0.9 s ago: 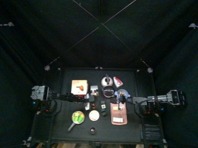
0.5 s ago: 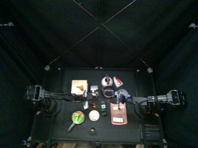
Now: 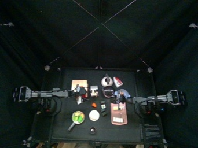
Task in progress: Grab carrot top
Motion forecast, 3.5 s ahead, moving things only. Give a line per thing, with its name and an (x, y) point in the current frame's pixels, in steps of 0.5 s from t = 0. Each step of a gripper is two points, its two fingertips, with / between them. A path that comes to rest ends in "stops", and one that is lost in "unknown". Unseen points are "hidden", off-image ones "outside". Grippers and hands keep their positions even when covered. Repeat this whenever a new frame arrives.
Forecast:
robot's left gripper: (89, 94)/(90, 101) (84, 84)/(86, 91) (82, 86)/(84, 92) (82, 86)/(84, 93) (82, 85)/(84, 92) (83, 85)/(84, 91) stops

